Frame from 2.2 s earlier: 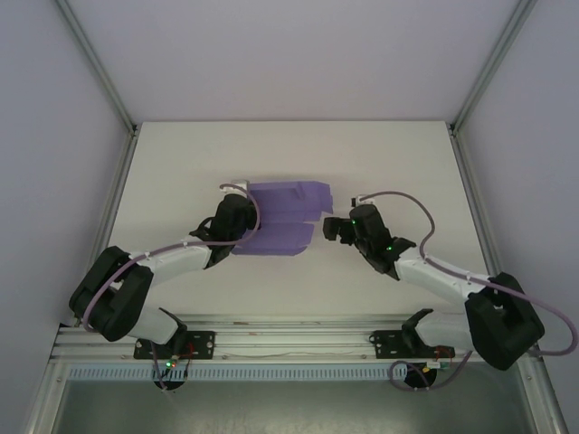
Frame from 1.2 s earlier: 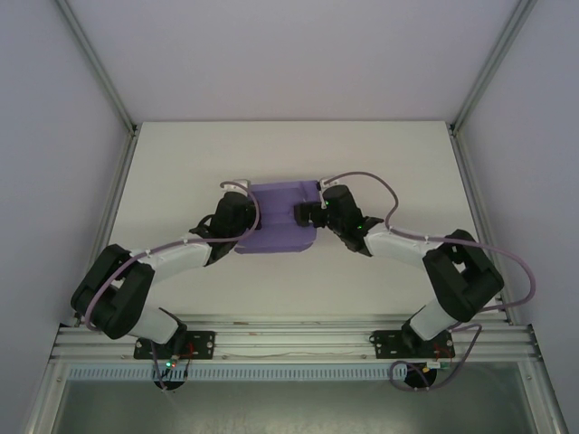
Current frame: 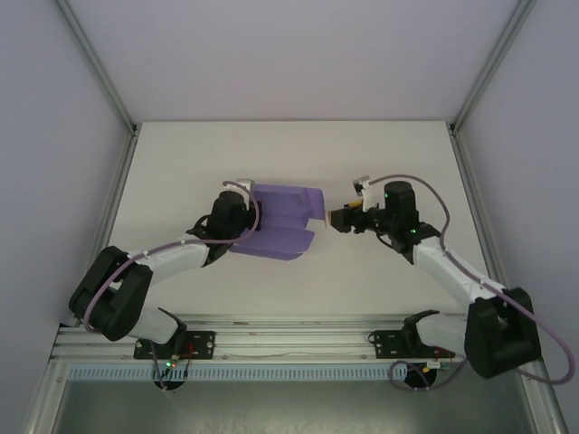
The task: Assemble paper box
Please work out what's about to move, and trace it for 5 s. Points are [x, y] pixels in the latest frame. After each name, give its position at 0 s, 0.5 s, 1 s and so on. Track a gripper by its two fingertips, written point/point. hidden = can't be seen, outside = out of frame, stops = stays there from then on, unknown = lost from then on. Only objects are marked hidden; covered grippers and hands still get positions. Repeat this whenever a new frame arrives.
purple paper box: [277, 221] [275, 220] [274, 216] [279, 210] [282, 204] [284, 206] [285, 204] [286, 200] [287, 196] [288, 216] [290, 235]
robot's left gripper: [260, 202]/[261, 202] [261, 203]/[262, 203] [254, 201]/[256, 201] [252, 202]/[253, 203] [258, 197]/[259, 197] [258, 200]/[259, 200] [259, 199]/[260, 199] [263, 196]/[264, 196] [265, 191]/[267, 191] [269, 187]/[271, 187] [291, 201]/[292, 202]
robot's right gripper: [327, 215]/[340, 204] [306, 219]/[311, 208] [291, 206]/[298, 200] [291, 195]/[293, 194] [301, 183]/[301, 183] [297, 188]/[306, 184] [294, 188]/[309, 181] [304, 184]/[308, 182] [309, 176]/[309, 175] [294, 193]/[324, 178] [349, 195]/[384, 191]

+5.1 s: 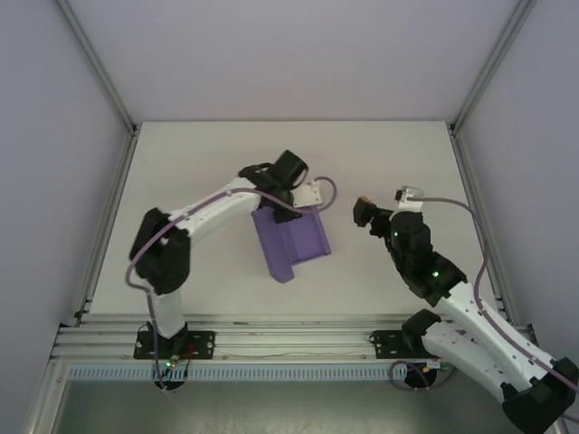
purple paper box: [290, 239] [292, 246] [291, 247] [290, 247] [290, 247] [284, 232] [287, 225] [291, 216] [297, 207] [302, 210] [304, 212]
robot's left gripper: [297, 208]/[297, 209] [299, 224]/[299, 225] [306, 202]/[300, 232] [311, 157]/[319, 191] [207, 160]/[241, 157] [194, 196]/[226, 188] [195, 199]/[227, 191] [193, 199]/[225, 192] [186, 199]/[219, 191] [192, 200]/[224, 193] [220, 196]/[250, 199]
robot's right gripper: [357, 200]/[392, 199] [375, 215]/[410, 219] [377, 218]/[412, 221] [375, 220]/[410, 221] [307, 228]/[327, 213] [294, 223]/[300, 218] [303, 229]/[308, 226] [308, 228]/[309, 227] [316, 224]/[317, 224] [317, 229]/[326, 226] [308, 218]/[330, 213]

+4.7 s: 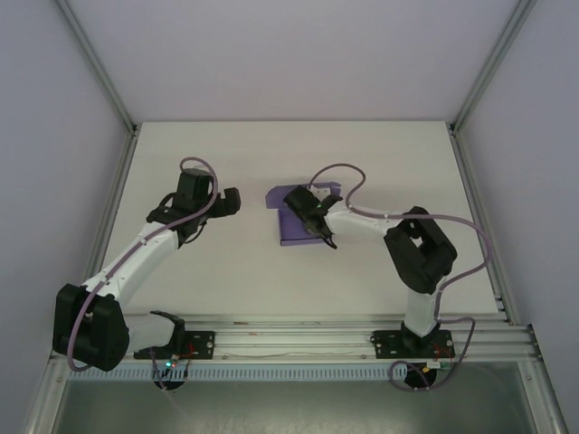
purple paper box: [304, 212] [304, 212] [305, 212] [301, 199] [298, 196] [290, 190] [299, 190] [299, 207] [296, 220] stops
robot's left gripper: [202, 199]/[234, 195] [229, 199]/[259, 205] [230, 199]/[260, 205] [216, 201]/[245, 199] [267, 189]/[282, 199] [257, 177]/[276, 184] [207, 194]/[238, 189] [186, 205]/[219, 200] [195, 203]/[228, 200] [234, 194]/[260, 208] [261, 184]/[276, 203]
robot's right gripper: [310, 224]/[325, 220] [314, 217]/[333, 213] [321, 223]/[325, 222] [313, 206]/[314, 206] [286, 199]/[287, 199] [284, 185]/[285, 185] [318, 188]/[319, 188] [320, 233]/[321, 232] [308, 233]/[322, 231] [310, 211]/[342, 198] [310, 202]/[325, 176]

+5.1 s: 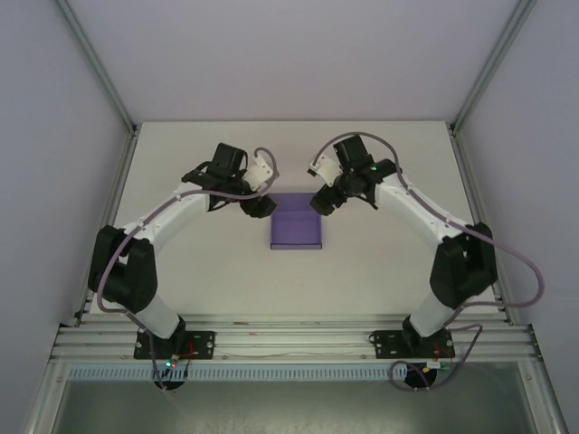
purple paper box: [296, 220] [296, 216] [296, 208] [293, 203] [292, 205] [290, 210] [288, 215] [280, 221] stops
robot's left gripper: [263, 187]/[276, 205] [268, 196]/[270, 199] [271, 191]/[271, 191] [272, 185]/[272, 185] [272, 190]/[272, 190] [271, 193]/[271, 194] [260, 209]/[276, 211] [238, 196]/[266, 192] [245, 209]/[266, 201] [255, 215]/[267, 210] [257, 215]/[266, 211]
robot's right gripper: [312, 202]/[323, 178] [317, 200]/[320, 193] [319, 192]/[319, 192] [312, 188]/[312, 187] [307, 188]/[307, 188] [307, 192]/[307, 192] [304, 204]/[305, 203] [299, 210]/[299, 210] [296, 214]/[298, 213] [295, 231]/[303, 226] [306, 245]/[331, 230]

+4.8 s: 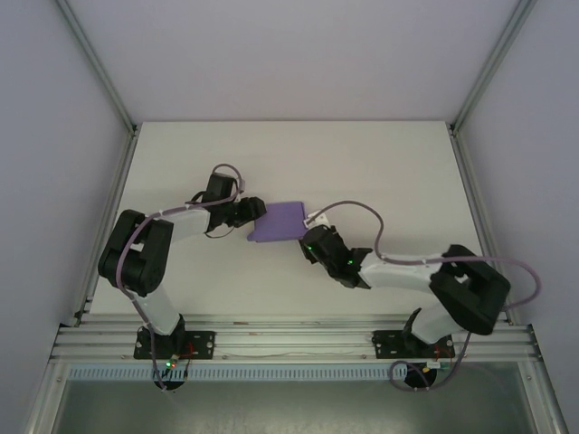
purple paper box: [280, 222] [284, 223] [282, 224] [281, 223] [281, 222] [291, 216] [312, 210] [321, 212] [322, 211] [323, 208] [315, 219]
robot's left gripper: [256, 214]/[267, 209] [262, 213]/[267, 210] [261, 213]/[263, 212] [258, 213]/[260, 212] [260, 214]/[261, 212] [249, 203]/[267, 198] [286, 204]/[302, 234] [290, 206]/[301, 239] [301, 207]/[307, 228] [302, 208]/[306, 221] [300, 214]/[302, 227]
robot's right gripper: [301, 239]/[315, 229] [321, 240]/[353, 230] [307, 221]/[337, 219] [289, 222]/[309, 225] [284, 210]/[293, 213] [291, 210]/[298, 214] [320, 198]/[326, 207] [324, 203]/[330, 214] [325, 197]/[329, 209] [322, 194]/[328, 213] [343, 178]/[361, 198]

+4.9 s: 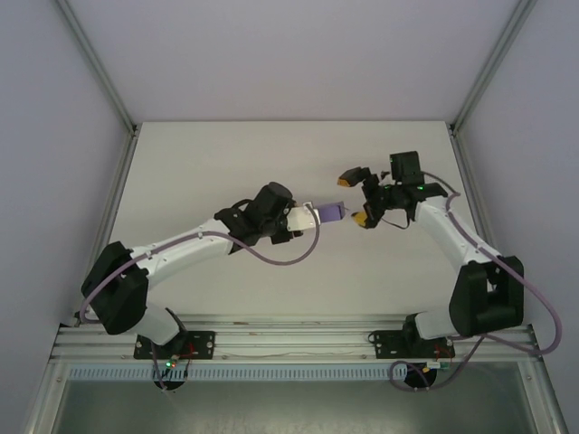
purple paper box: [318, 215] [306, 235] [308, 237] [310, 238] [310, 238] [309, 237] [308, 238] [306, 239] [302, 241] stops
robot's left gripper: [300, 212]/[302, 226] [291, 232]/[292, 245] [297, 233]/[297, 245] [297, 233]/[297, 245] [298, 233]/[298, 244] [297, 232]/[298, 244] [296, 230]/[297, 243] [297, 222]/[302, 246] [277, 203]/[295, 230] [263, 218]/[278, 229] [272, 225]/[275, 227]
robot's right gripper: [334, 184]/[349, 208] [366, 183]/[397, 183] [338, 220]/[353, 203] [334, 226]/[341, 216] [333, 221]/[333, 220] [330, 217]/[330, 217] [329, 218]/[329, 218] [327, 221]/[328, 221] [323, 223]/[323, 223] stops

